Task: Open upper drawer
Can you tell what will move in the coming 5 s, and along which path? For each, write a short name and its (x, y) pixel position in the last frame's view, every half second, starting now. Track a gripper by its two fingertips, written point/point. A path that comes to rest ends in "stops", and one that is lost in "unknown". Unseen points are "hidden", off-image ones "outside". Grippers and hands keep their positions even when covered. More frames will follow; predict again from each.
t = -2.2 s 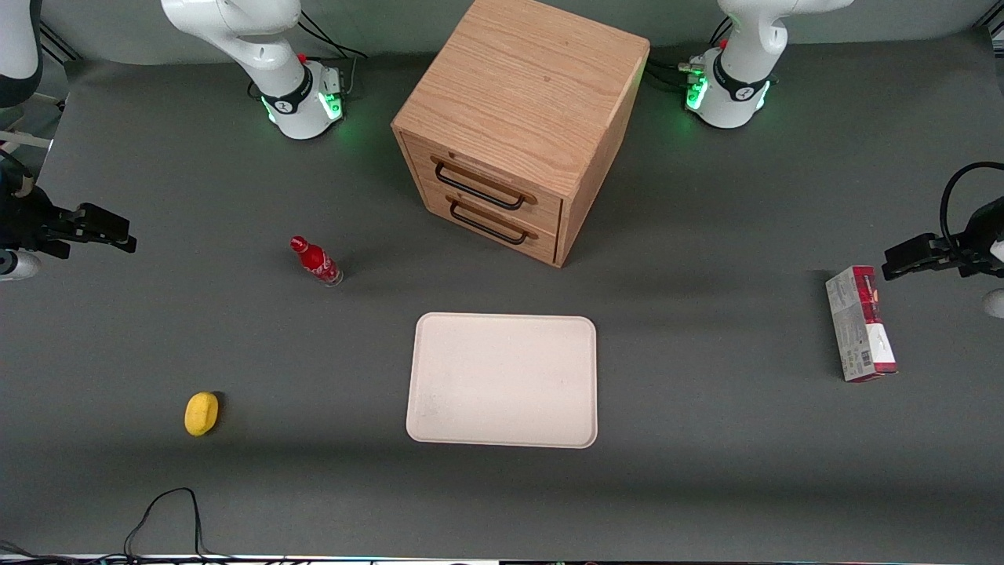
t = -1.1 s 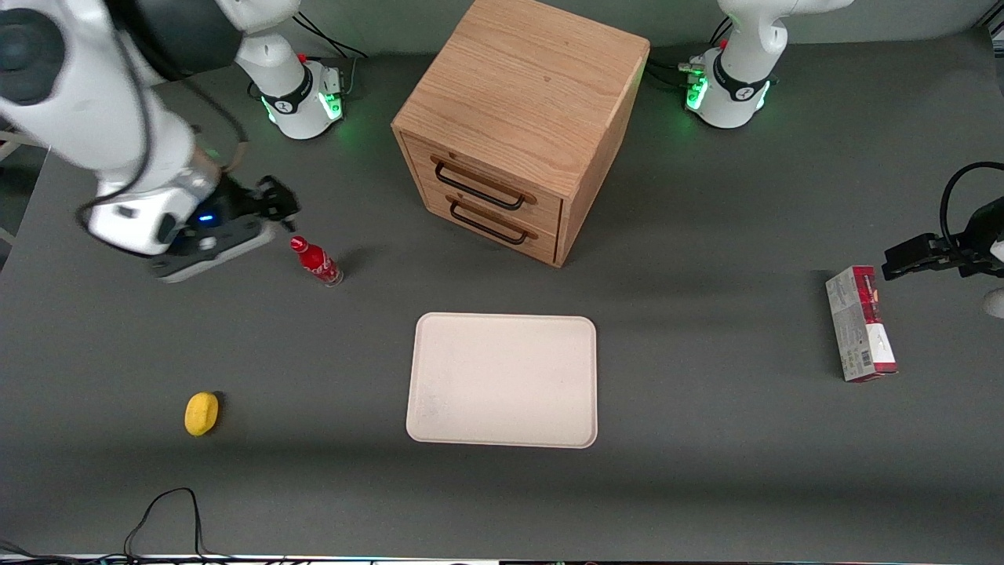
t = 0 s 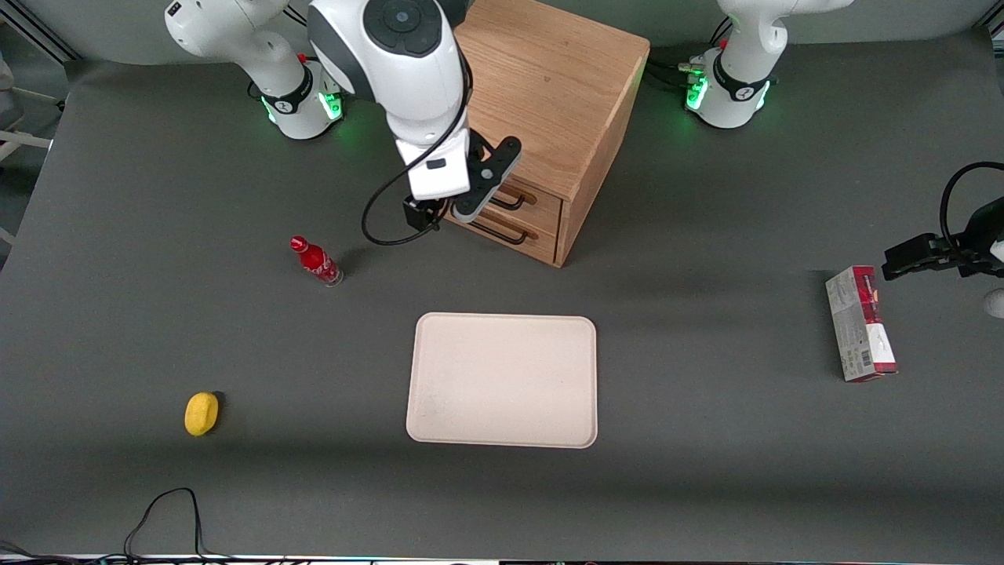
gripper: (434, 225)/(467, 183) (449, 220)/(475, 174) (450, 218)/(475, 171) (452, 227)/(475, 183) (451, 231)/(475, 188) (452, 233)/(474, 190) (455, 236)/(474, 191) stops

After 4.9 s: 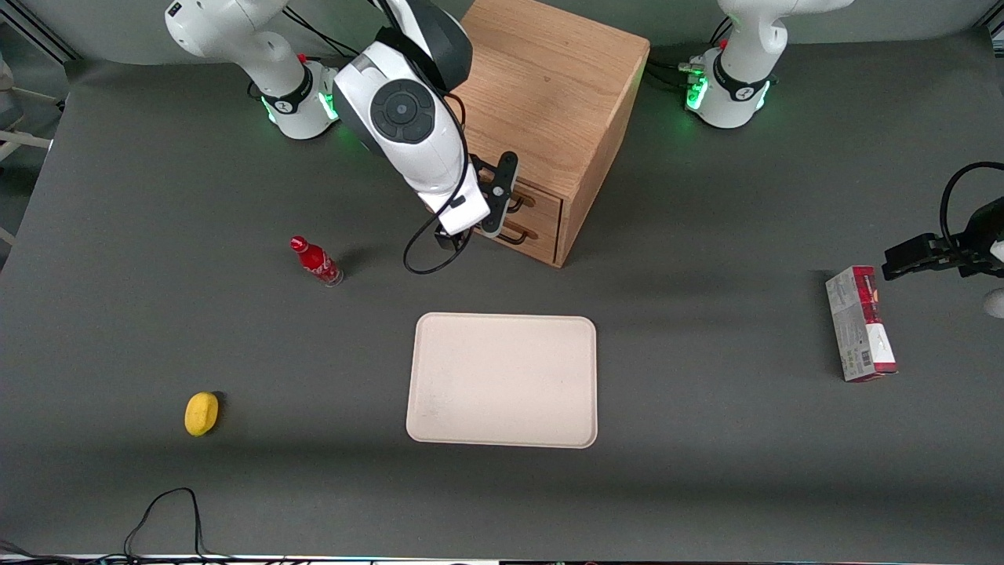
wooden upper drawer with black handle: (515, 126) (514, 127) (511, 133) (503, 148) (492, 166) (482, 183) (472, 202) (465, 215) (456, 229) (452, 238) (452, 238)
gripper: (461, 238)/(475, 192) (467, 246)/(481, 200) (463, 251)/(478, 206) (448, 268)/(465, 223) (430, 291)/(452, 246) (422, 311)/(446, 266) (406, 330)/(433, 285) (391, 342)/(419, 298) (384, 355)/(413, 311) (375, 366)/(406, 323) (346, 357)/(383, 310)

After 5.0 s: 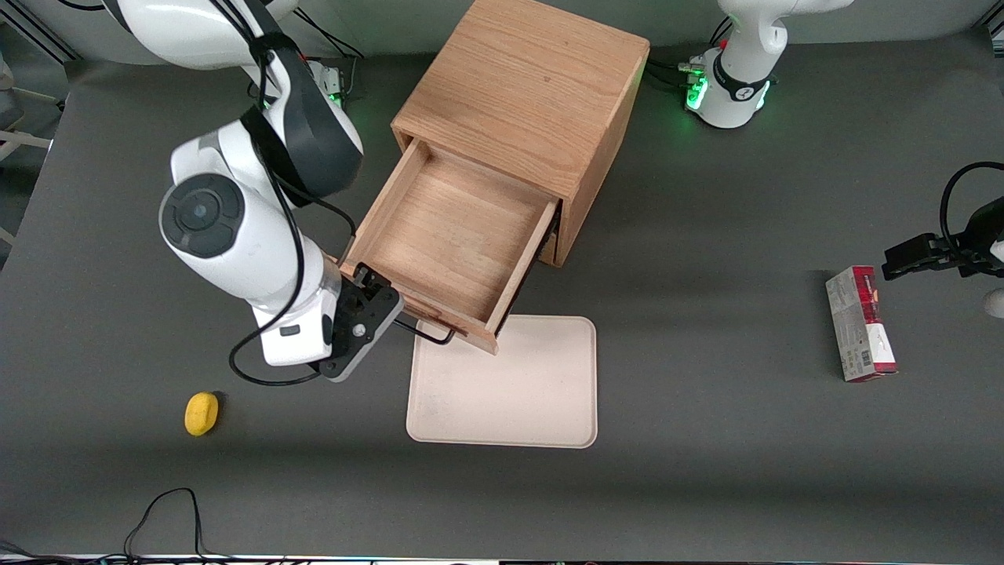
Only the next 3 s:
gripper: (343, 354)/(381, 308) (283, 308)/(339, 270) (179, 281)/(244, 257) (93, 262)/(155, 250) (80, 258)/(140, 250) (80, 258)/(141, 250) (72, 257)/(132, 251)

